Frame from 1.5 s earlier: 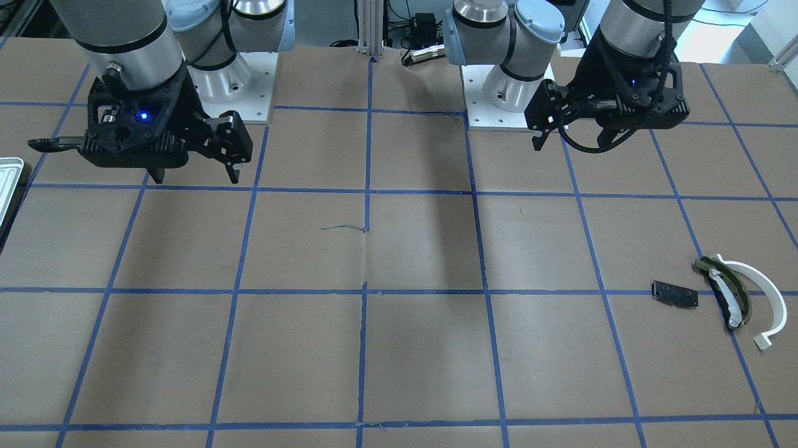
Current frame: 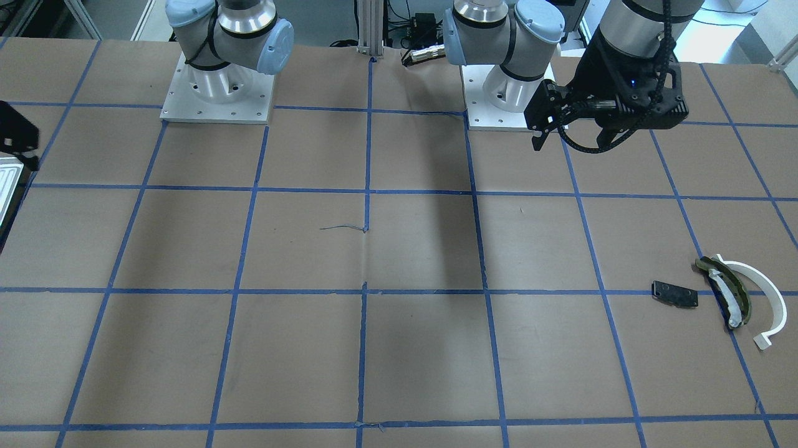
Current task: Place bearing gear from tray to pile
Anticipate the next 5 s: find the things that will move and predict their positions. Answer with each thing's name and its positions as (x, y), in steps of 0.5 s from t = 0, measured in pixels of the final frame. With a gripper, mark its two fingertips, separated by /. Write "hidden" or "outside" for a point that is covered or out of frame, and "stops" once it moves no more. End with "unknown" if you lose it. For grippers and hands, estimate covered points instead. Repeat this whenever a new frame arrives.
robot's right gripper: (36, 167)/outside outside outside outside outside outside outside outside outside outside outside

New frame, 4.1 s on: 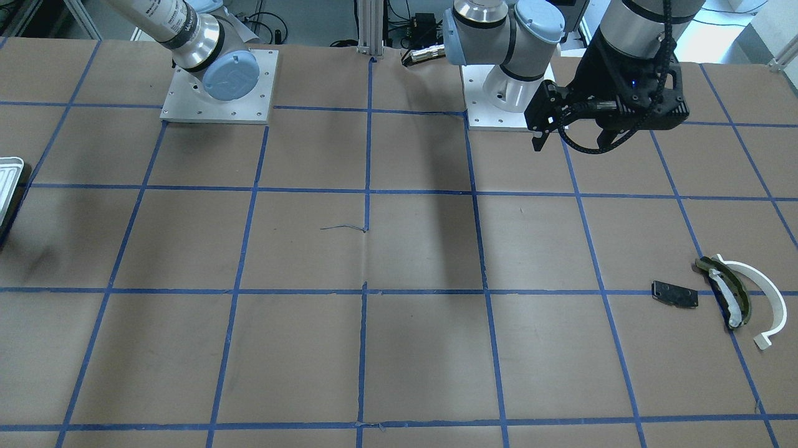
robot's left gripper: (598, 147)/(538, 147) (598, 147)/(538, 147) (598, 146)/(539, 146) (601, 144)/(541, 144) (599, 143)/(539, 142) (601, 145)/(541, 144) (590, 155)/(534, 156) (482, 233)/(428, 234) (409, 284)/(361, 288) (383, 290)/(340, 296) (382, 288)/(340, 293)
robot's right gripper: outside outside (17, 242)/(4, 251) (169, 255)/(156, 262) (321, 272)/(309, 276) (372, 284)/(358, 288) (312, 279)/(265, 293) (70, 258)/(3, 270) outside outside outside

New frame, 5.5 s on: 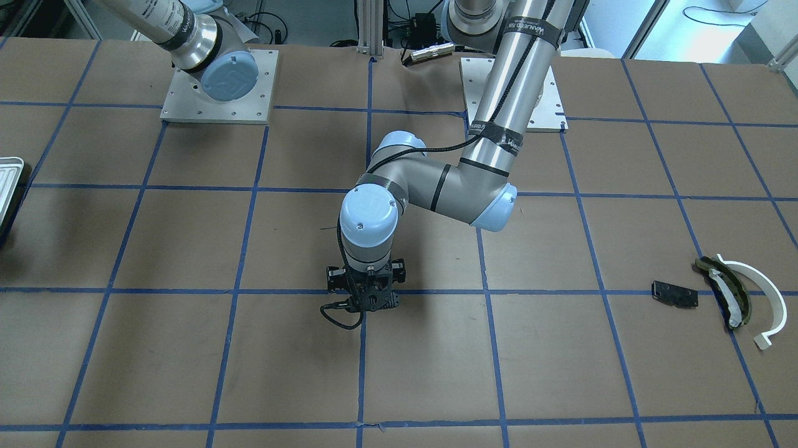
robot's left gripper: (379, 287)/(350, 290) (374, 286)/(360, 288) (455, 275)/(440, 275) (627, 258)/(611, 256) (673, 247)/(660, 246) (671, 260)/(657, 258) (699, 261)/(659, 257) (698, 249)/(650, 246) (644, 238)/(591, 237) (584, 217)/(530, 220) (512, 222)/(460, 228)
robot's right gripper: outside outside outside outside outside (34, 227)/(17, 230) (194, 232)/(180, 233) (317, 248)/(305, 248) (384, 267)/(372, 267) (322, 259)/(277, 258) (212, 164)/(150, 162)

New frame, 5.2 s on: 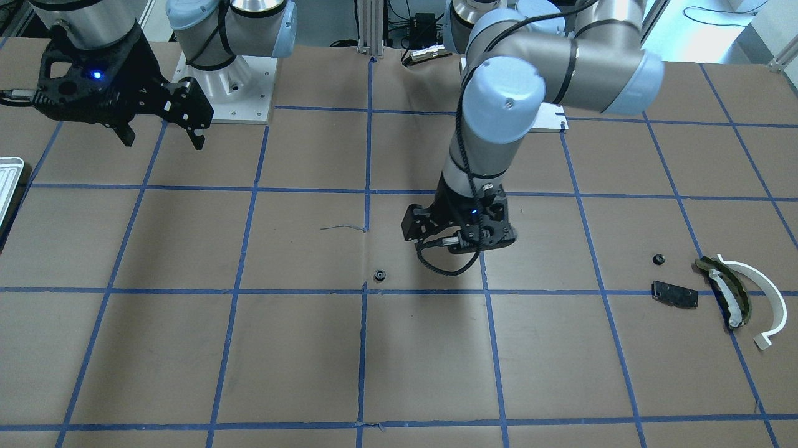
small black bearing gear: (379, 275) hidden hidden hidden hidden hidden hidden hidden hidden hidden (645, 256)
robot's left gripper: (467, 238)/(418, 245) (409, 262)/(364, 271) (405, 264)/(362, 269) (406, 269)/(369, 273) (400, 275)/(370, 278) (390, 275)/(376, 276) (442, 278)/(431, 278) (578, 263)/(566, 263) (648, 238)/(638, 238) (649, 243)/(639, 242) (652, 254)/(641, 254)
robot's right gripper: (198, 144)/(133, 141) (196, 131)/(131, 127) (191, 162)/(122, 157) (183, 169)/(112, 164) (185, 170)/(114, 165) (185, 171)/(114, 165) (188, 160)/(119, 153) (187, 149)/(119, 141) stops

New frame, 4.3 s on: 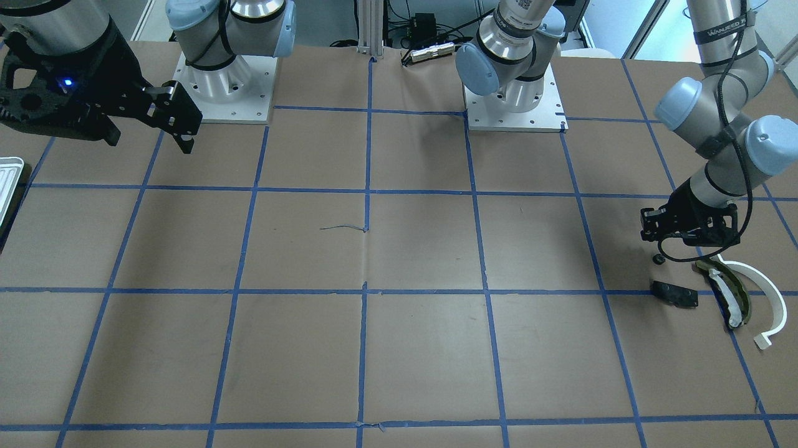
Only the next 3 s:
robot's left gripper: (652, 238)/(642, 238) (649, 249)/(639, 249) (667, 257)/(639, 257) (677, 240)/(629, 240) (616, 186)/(564, 190) (564, 132)/(506, 136) (581, 115)/(519, 115)

